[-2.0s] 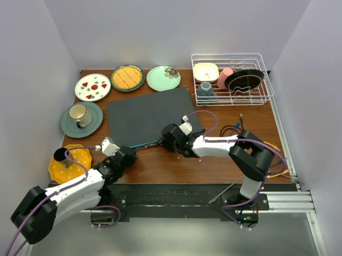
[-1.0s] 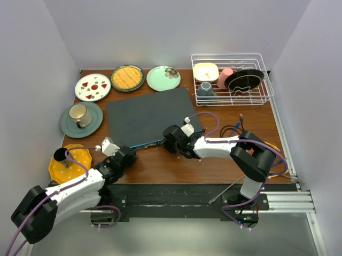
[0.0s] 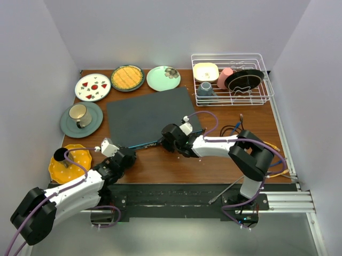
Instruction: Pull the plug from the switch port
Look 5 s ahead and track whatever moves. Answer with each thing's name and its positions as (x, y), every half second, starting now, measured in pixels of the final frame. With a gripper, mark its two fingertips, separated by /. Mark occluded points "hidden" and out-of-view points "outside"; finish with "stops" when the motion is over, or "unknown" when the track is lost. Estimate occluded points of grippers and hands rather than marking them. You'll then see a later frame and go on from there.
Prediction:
robot's left gripper: (131, 156)/(134, 152) (131, 156)/(134, 152) (131, 155)/(134, 152) (141, 152)/(147, 148) (146, 148)/(154, 145) (150, 125)/(158, 123) (148, 136)/(155, 134) (148, 137)/(155, 135) (148, 137)/(155, 135) (148, 140)/(155, 138) (149, 143)/(155, 141)
robot's right gripper: (159, 141)/(161, 143) (159, 141)/(161, 143) (158, 139)/(168, 142) (169, 134)/(183, 132) (175, 143)/(191, 138) (172, 146)/(182, 142) (168, 143)/(176, 140) (172, 139)/(178, 137) (172, 139)/(177, 137) (173, 138)/(175, 138) (176, 140)/(178, 139)

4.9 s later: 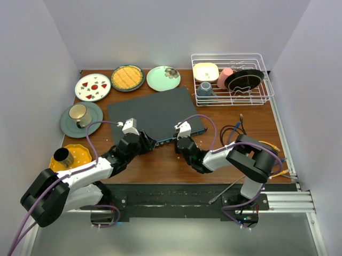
robot's left gripper: (149, 143)/(155, 141) (152, 145)/(159, 143) (158, 140)/(171, 144) (153, 138)/(164, 147) (154, 139)/(163, 148) (154, 136)/(162, 144) (156, 134)/(164, 141) stops
robot's right gripper: (175, 139)/(177, 139) (179, 141)/(181, 140) (179, 141)/(181, 140) (179, 141)/(181, 140) (179, 141)/(181, 140) (179, 141)/(181, 140) (181, 140)/(183, 140) (184, 141)/(184, 141) (181, 140)/(186, 139) (183, 134)/(190, 132) (181, 137)/(186, 135)

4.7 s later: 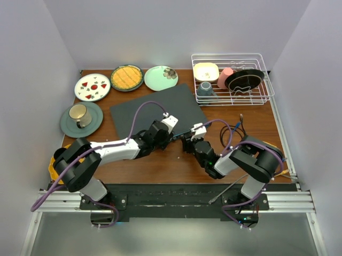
robot's left gripper: (156, 134)/(165, 140) (158, 134)/(168, 138) (158, 133)/(169, 135) (159, 133)/(169, 135) (158, 133)/(169, 135) (159, 133)/(169, 135) (159, 133)/(169, 135) (159, 134)/(169, 136) (164, 137)/(175, 142) (166, 134)/(179, 139) (166, 133)/(178, 137)

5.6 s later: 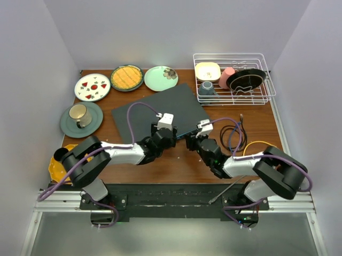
robot's left gripper: (161, 132)/(173, 135) (152, 141)/(164, 142) (144, 145)/(156, 143) (142, 142)/(154, 138) (143, 141)/(154, 137) (145, 141)/(156, 137) (145, 141)/(156, 137) (145, 141)/(156, 137) (145, 141)/(156, 137) (145, 142)/(156, 138) (147, 143)/(156, 140)
robot's right gripper: (184, 135)/(188, 134) (171, 142)/(176, 139) (165, 148)/(170, 145) (165, 146)/(174, 141) (174, 137)/(182, 134) (170, 141)/(177, 138) (169, 142)/(175, 139) (169, 142)/(175, 139) (172, 140)/(174, 139) stops

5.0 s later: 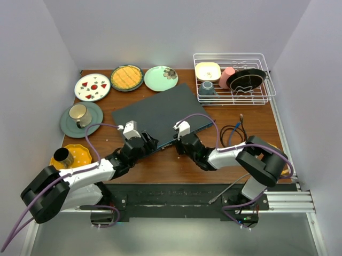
robot's left gripper: (147, 144)/(156, 141) (151, 148)/(161, 147) (152, 146)/(166, 147) (146, 142)/(159, 146) (151, 143)/(162, 148) (151, 144)/(162, 147) (151, 144)/(162, 147) (151, 144)/(162, 147) (151, 144)/(163, 146) (152, 144)/(163, 146) (154, 141)/(165, 142)
robot's right gripper: (175, 141)/(176, 141) (177, 142)/(178, 142) (177, 142)/(178, 142) (177, 142)/(178, 141) (177, 142)/(178, 141) (178, 141)/(180, 140) (179, 142)/(181, 142) (183, 138)/(183, 138) (177, 141)/(183, 138) (173, 139)/(179, 136) (174, 139)/(179, 136)

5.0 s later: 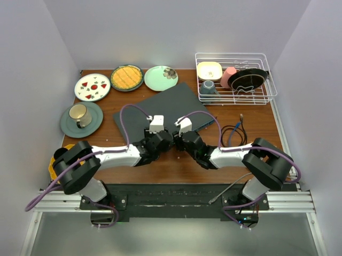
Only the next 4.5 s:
robot's left gripper: (154, 139)/(164, 140) (153, 136)/(163, 135) (154, 136)/(163, 135) (154, 136)/(163, 135) (154, 136)/(163, 135) (156, 139)/(165, 138) (165, 158)/(169, 158) (167, 154)/(171, 154) (165, 152)/(170, 151) (165, 152)/(170, 151)
robot's right gripper: (174, 139)/(179, 136) (176, 140)/(181, 137) (177, 140)/(183, 136) (177, 144)/(182, 140) (175, 143)/(180, 140) (178, 141)/(179, 140) (178, 141)/(179, 140) (178, 142)/(180, 141) (180, 146)/(182, 145) (184, 147)/(186, 146)

